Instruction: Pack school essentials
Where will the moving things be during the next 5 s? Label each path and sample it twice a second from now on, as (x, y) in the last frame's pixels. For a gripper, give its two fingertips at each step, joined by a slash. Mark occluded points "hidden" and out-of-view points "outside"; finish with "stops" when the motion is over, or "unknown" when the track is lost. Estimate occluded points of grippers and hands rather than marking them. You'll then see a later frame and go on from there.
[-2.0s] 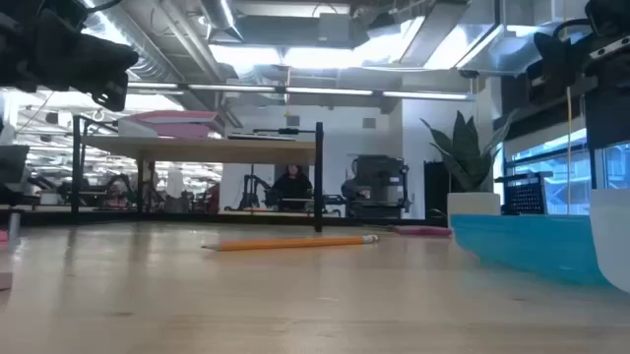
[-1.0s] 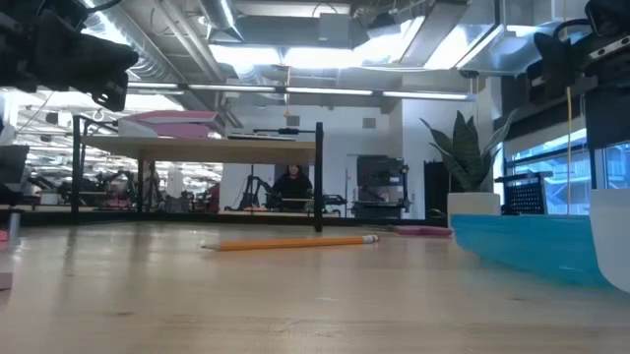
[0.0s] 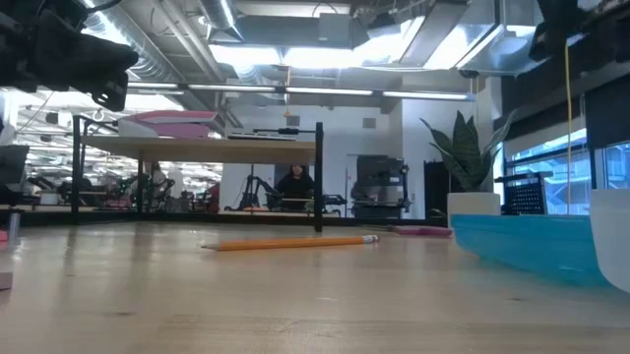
robot's left gripper: (134, 57)/(129, 53) (134, 57)/(129, 53) (136, 58)/(132, 54) (149, 6)/(146, 1) outside (243, 2)/outside outside outside stops
robot's right gripper: outside outside/(494, 5) (473, 12)/(469, 47) (471, 10)/(476, 43) (463, 28)/(470, 60) (450, 67)/(459, 92) (434, 124)/(454, 137) (437, 197)/(456, 198) (428, 225)/(448, 224) (429, 237)/(449, 235) (431, 237)/(441, 236)

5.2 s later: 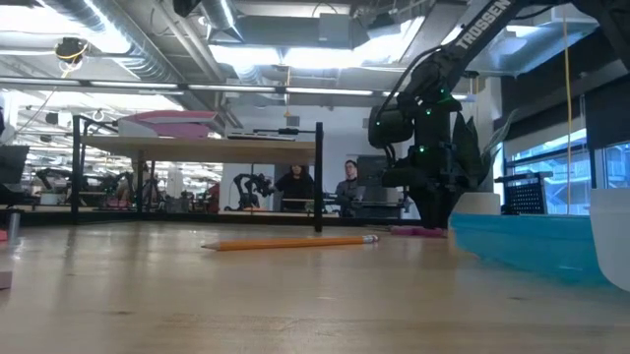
pink-handled scissors: (411, 230) (414, 230) (416, 230) (433, 196) (457, 160) (498, 117) (544, 75) (567, 33) hidden hidden hidden
robot's right gripper: (431, 237)/(439, 236) (433, 237)/(435, 236) (437, 232)/(439, 232) (452, 201)/(454, 201) (479, 161)/(480, 162) (517, 129)/(517, 130) (588, 96)/(585, 98) outside outside outside outside

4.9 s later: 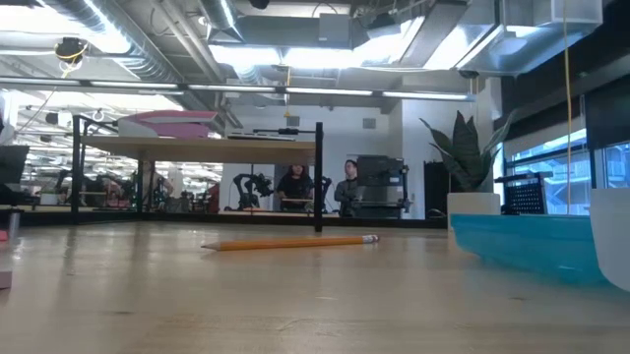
translucent white plastic box: (622, 240) (619, 240) (615, 240) (612, 240) (610, 240) (608, 240) (607, 240) (599, 240) (585, 241) (571, 241) (570, 241)
blue plastic lid: (551, 244) (549, 244) (548, 243) (546, 243) (545, 242) (543, 242) (542, 242) (522, 240) (488, 237) (454, 234) (453, 234)
robot's right gripper: outside outside outside outside outside outside outside outside outside (612, 219)/(604, 213) (580, 213)/(557, 210)

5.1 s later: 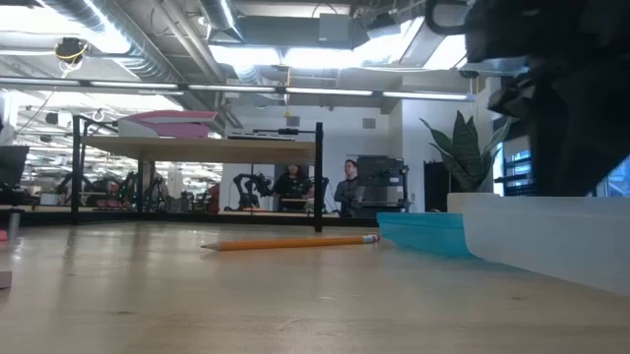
translucent white plastic box: (570, 241) (551, 243) (541, 241) stops
blue plastic lid: (453, 234) (440, 232) stops
robot's right gripper: (559, 211)/(538, 208) (507, 208)/(495, 205) (487, 183)/(479, 182) (530, 77)/(534, 88) (610, 64)/(625, 67) outside outside outside (628, 236)/outside outside outside

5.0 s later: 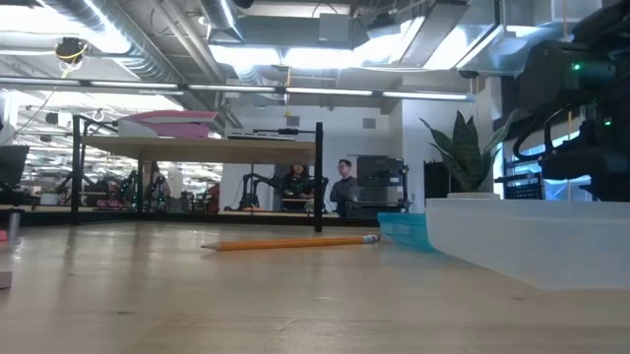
dark pen: hidden hidden hidden hidden (565, 138) (573, 161) (579, 200) hidden hidden hidden hidden
robot's left gripper: outside outside outside outside outside outside outside outside outside outside (272, 94)/(273, 89)
robot's right gripper: outside outside (628, 240)/outside (581, 181)/(585, 182) (560, 137)/(558, 140) (584, 170)/(576, 173) (589, 231)/(580, 231) (586, 244)/(565, 243) (570, 181)/(547, 189) (518, 45)/(500, 68) outside/(469, 17)

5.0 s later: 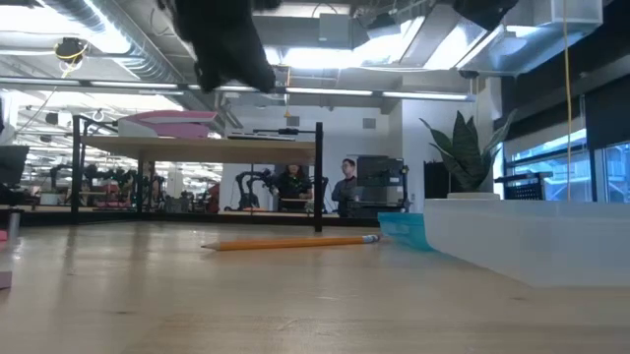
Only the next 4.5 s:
robot's left gripper: (272, 94)/(273, 89) (272, 155)/(273, 152) (272, 154)/(273, 151) (268, 156)/(271, 147) (256, 161)/(259, 135) (262, 179)/(274, 162) (284, 179)/(313, 155) (312, 163)/(343, 143) (303, 203)/(327, 205) (299, 213)/(324, 220)

